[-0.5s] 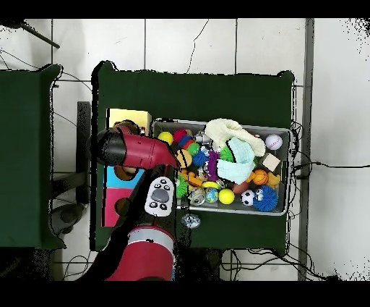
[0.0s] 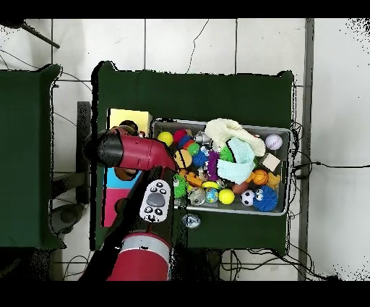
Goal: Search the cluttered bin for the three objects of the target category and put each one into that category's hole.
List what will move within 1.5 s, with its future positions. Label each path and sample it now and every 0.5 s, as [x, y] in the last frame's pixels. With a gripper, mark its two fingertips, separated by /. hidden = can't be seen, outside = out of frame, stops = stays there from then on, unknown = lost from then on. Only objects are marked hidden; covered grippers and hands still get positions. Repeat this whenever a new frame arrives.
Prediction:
gripper: [133, 132]/[133, 132] [126, 144]/[126, 144] [141, 146]/[141, 146] [194, 120]/[194, 120]

